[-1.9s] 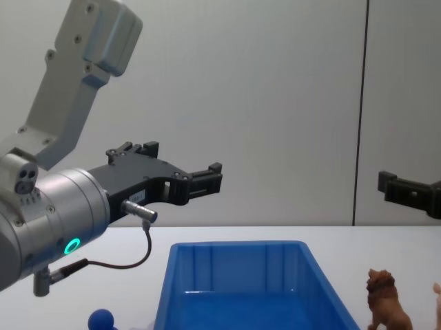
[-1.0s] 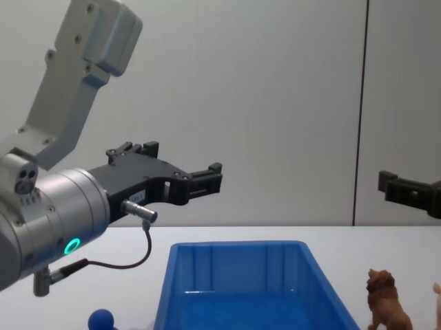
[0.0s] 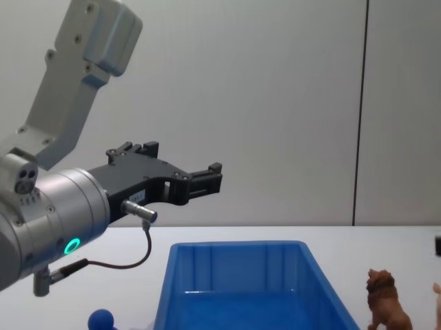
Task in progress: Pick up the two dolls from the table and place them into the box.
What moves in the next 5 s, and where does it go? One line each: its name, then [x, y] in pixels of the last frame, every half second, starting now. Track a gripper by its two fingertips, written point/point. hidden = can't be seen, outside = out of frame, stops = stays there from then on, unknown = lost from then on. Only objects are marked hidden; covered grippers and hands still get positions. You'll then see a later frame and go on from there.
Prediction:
pink toy pig: [439, 307] [439, 307] [439, 307] [437, 292] [435, 276] [414, 208] [339, 199] hidden hidden hidden hidden
right gripper: [440, 245]/[440, 237] outside [433, 329]/[440, 316] [437, 313]/[440, 303] [440, 296]/[440, 289] [408, 225]/[425, 220] [334, 214]/[351, 209] [286, 247]/[321, 234] [275, 262]/[325, 244] [322, 262]/[376, 245] [367, 284]/[423, 270]

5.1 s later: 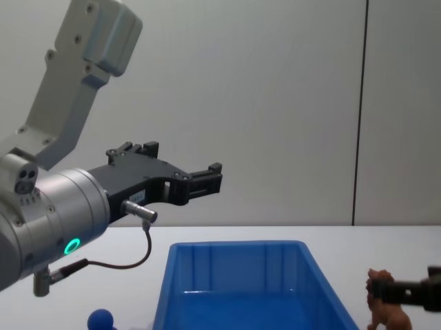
brown toy lion: [388, 307] [388, 307] [389, 303] [373, 270] [336, 219] [290, 230] [247, 296] [229, 323] stops
left gripper: [153, 148]/[216, 169] [153, 148]/[216, 169] [153, 148]/[216, 169] [153, 148]/[216, 169] [153, 148]/[216, 169] [153, 148]/[216, 169] [153, 148]/[216, 169] [153, 148]/[216, 170] [141, 153]/[204, 177] [100, 182]/[164, 209] [63, 231]/[127, 258]
right gripper: [376, 289]/[433, 274] [379, 324]/[425, 315] [390, 326]/[413, 322] [373, 292]/[395, 287] [335, 240]/[356, 235] [303, 228]/[329, 221] [293, 240]/[338, 229] [322, 245]/[374, 233] [354, 245]/[407, 233] [364, 244]/[417, 233] [368, 244]/[421, 232]

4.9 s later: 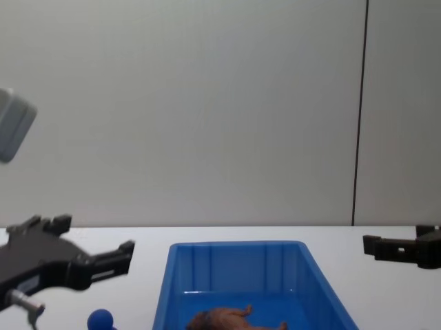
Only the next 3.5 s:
blue round-headed doll: [101, 324] [101, 324] [101, 324] [101, 324] [102, 324] [103, 289] [181, 296] [260, 302]
left gripper: [65, 221]/[129, 248] [56, 270]/[118, 295] [69, 300]/[127, 326] [79, 316]/[136, 329] [90, 323]/[116, 329] [92, 283]/[118, 295] [145, 230]/[183, 248] [199, 178]/[248, 202]

